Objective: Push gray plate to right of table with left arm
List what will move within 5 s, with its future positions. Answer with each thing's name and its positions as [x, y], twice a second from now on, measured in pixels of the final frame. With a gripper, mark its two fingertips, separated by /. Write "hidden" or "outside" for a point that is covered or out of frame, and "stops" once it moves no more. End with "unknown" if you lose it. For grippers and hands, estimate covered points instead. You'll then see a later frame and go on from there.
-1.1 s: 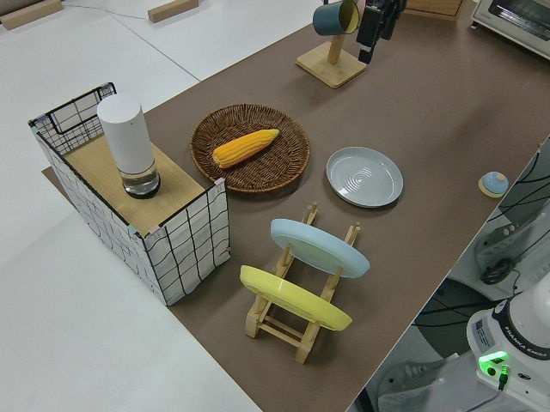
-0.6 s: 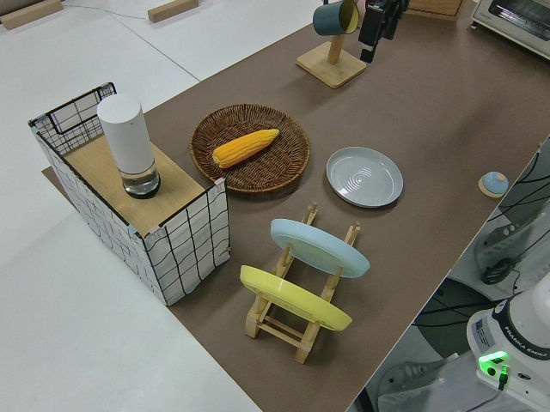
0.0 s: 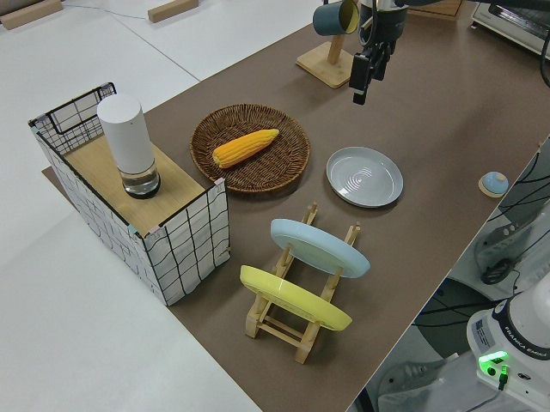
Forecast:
gray plate: [364, 177] [364, 177] [364, 177] [364, 177] [364, 177] [364, 177] [364, 177] [364, 176] [371, 169] [388, 155] [406, 140]
robot gripper: [358, 102]/[378, 78] [354, 133]/[374, 109] [351, 155]/[369, 131] [347, 177]/[365, 153] [343, 199]/[360, 175] [344, 203]/[360, 179] [345, 207]/[361, 182] [347, 204]/[355, 191] [356, 195]/[359, 190] [376, 179]/[379, 174] [396, 163]/[399, 159]

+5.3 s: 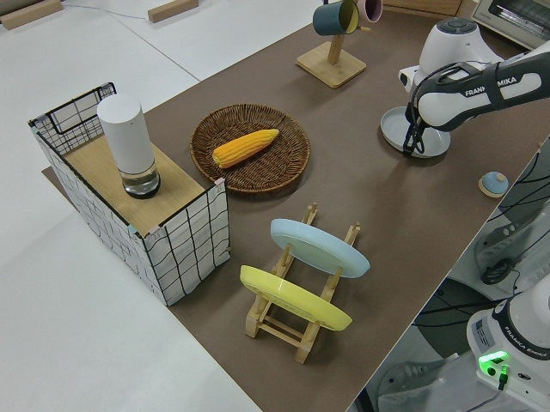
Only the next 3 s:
gray plate: [415, 132] [422, 125] [430, 118] [437, 106] [443, 96] stops
robot gripper: [407, 154]/[409, 150] [415, 148]/[418, 144] [424, 142]/[426, 137] [432, 130]/[435, 126] [438, 120]/[441, 116] [432, 122]/[435, 117] [427, 123]/[431, 118]

